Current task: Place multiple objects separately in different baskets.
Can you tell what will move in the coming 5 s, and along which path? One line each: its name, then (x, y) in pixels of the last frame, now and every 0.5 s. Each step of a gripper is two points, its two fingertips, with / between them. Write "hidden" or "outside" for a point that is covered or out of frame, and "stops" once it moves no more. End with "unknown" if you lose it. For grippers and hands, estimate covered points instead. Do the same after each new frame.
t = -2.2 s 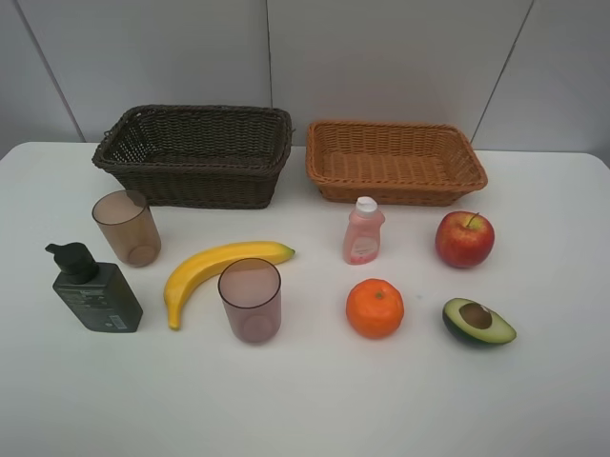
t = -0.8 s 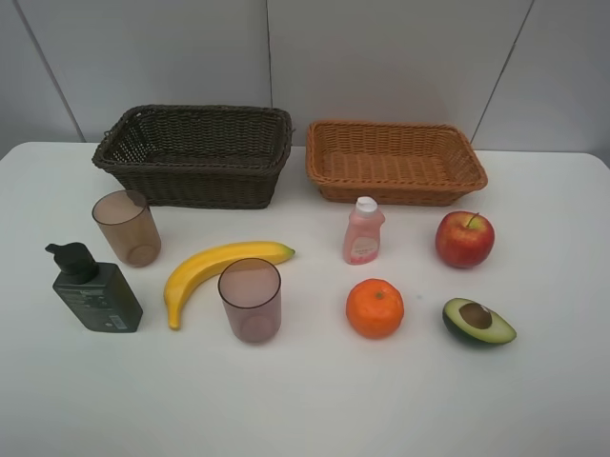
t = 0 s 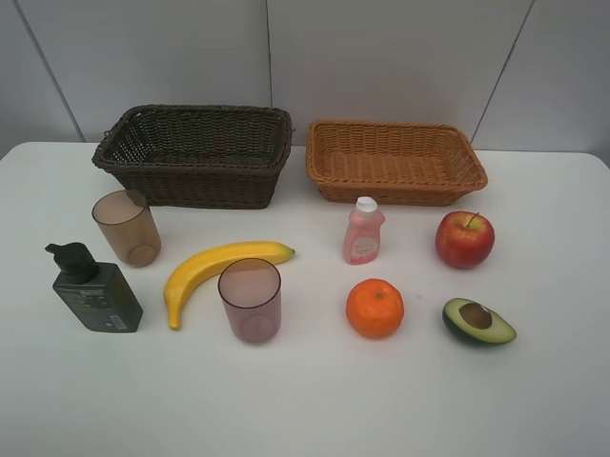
black robot gripper: outside (565, 206)/(573, 192) (526, 222)/(533, 206) (488, 238)/(494, 219) (458, 250)/(462, 230) (451, 251)/(458, 230) (443, 258)/(453, 230) (437, 266)/(450, 230) stops

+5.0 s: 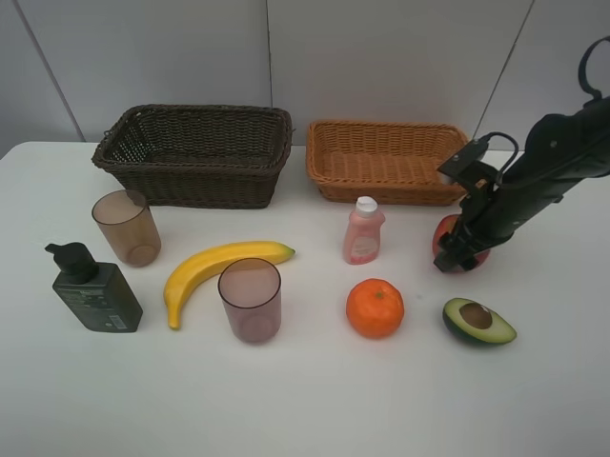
red apple: (461, 243) (469, 209) (476, 176) (478, 147) (459, 136) (439, 125) (432, 134) (426, 144) (421, 152) (424, 153) (427, 154)
black robot gripper: (439, 267)/(451, 235) (446, 232)/(457, 201) (453, 198)/(462, 167) (455, 168)/(463, 138) (436, 155)/(445, 130) (416, 142)/(427, 122) (414, 142)/(425, 122) (413, 143)/(425, 122) (412, 143)/(425, 121) (417, 141)/(428, 118) (421, 139)/(432, 114)

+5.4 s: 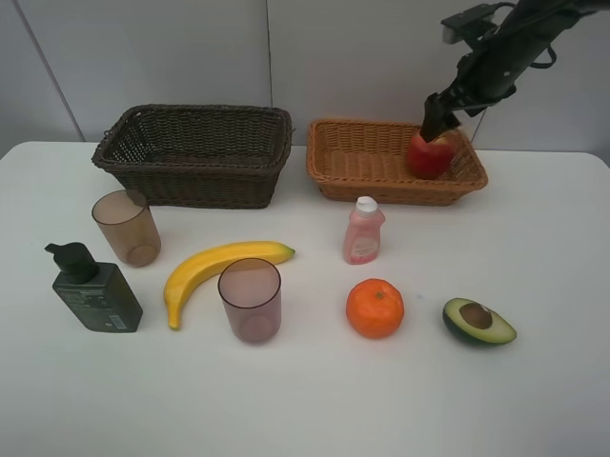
avocado half: (478, 322) (478, 322) (478, 322) (478, 322) (478, 322) (478, 322) (478, 322) (478, 323) (477, 325) (474, 334) (475, 340)
black robot gripper: (425, 137)/(435, 111) (462, 174)/(470, 143) (469, 229)/(475, 194) (455, 287)/(462, 250) (451, 334)/(459, 295) (442, 342)/(453, 304) (438, 350)/(452, 312) (435, 352)/(450, 314) (435, 360)/(449, 321) (447, 362)/(456, 331) (453, 367)/(460, 337)

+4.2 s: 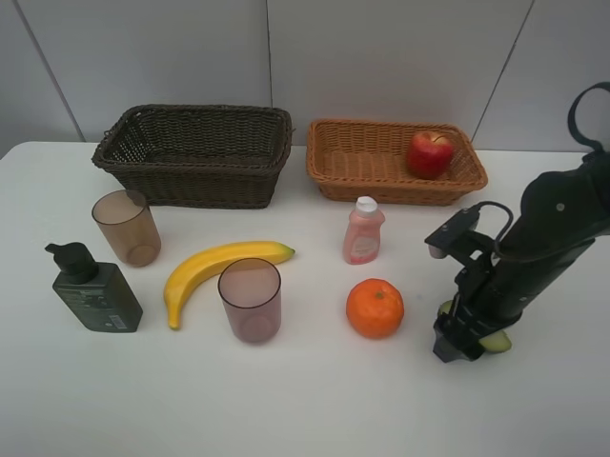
avocado half: (474, 328) (475, 339) (475, 340) (476, 302) (470, 237) (446, 119) (405, 42) (375, 83) (363, 98) (360, 125) (360, 134)
black robot gripper: (440, 358)/(452, 325) (452, 366)/(460, 337) (453, 367)/(460, 337) (452, 328)/(460, 300) (445, 263)/(453, 236) (420, 145)/(429, 121) (379, 75)/(391, 53) (350, 117)/(362, 94) (339, 128)/(351, 107) (334, 149)/(347, 130) (332, 150)/(346, 134)

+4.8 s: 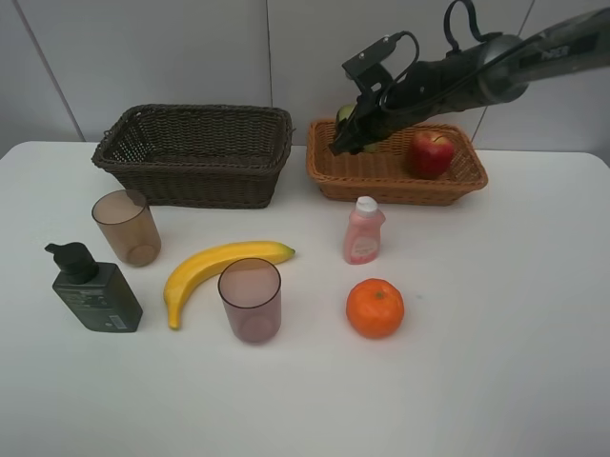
avocado half: (359, 129) (360, 144) (362, 154) (362, 156) (362, 156) (362, 156) (362, 156) (362, 156) hidden hidden hidden
black robot gripper: (334, 152)/(347, 134) (330, 145)/(345, 133) (328, 144)/(344, 134) (332, 133)/(341, 119) (343, 115)/(349, 95) (352, 122)/(355, 97) (359, 146)/(358, 118) (362, 172)/(361, 142) (359, 199)/(364, 173) (355, 226)/(366, 203) (357, 239)/(367, 218)

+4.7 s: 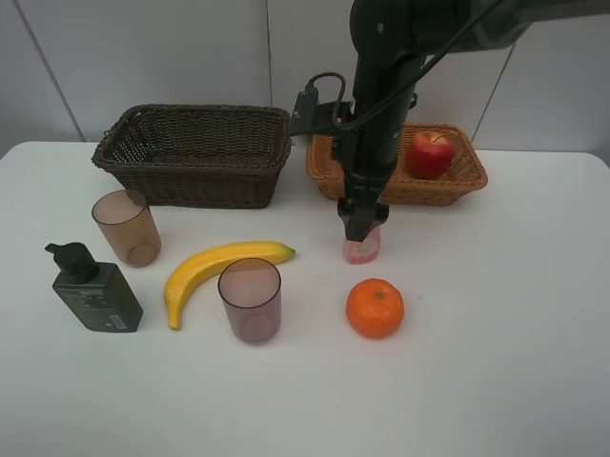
pink bottle with white cap: (363, 232) (364, 233) (364, 233) (365, 233) (365, 233) (368, 208) (363, 162) (314, 105) (262, 71) (252, 81) (253, 105)
black robot gripper: (354, 238)/(367, 216) (359, 240)/(367, 219) (364, 242)/(368, 222) (370, 244)/(368, 225) (370, 244)/(368, 225) (373, 218)/(370, 199) (367, 172)/(363, 155) (318, 117)/(314, 98) (262, 90)/(261, 69) (247, 108)/(249, 86) (243, 132)/(246, 111)

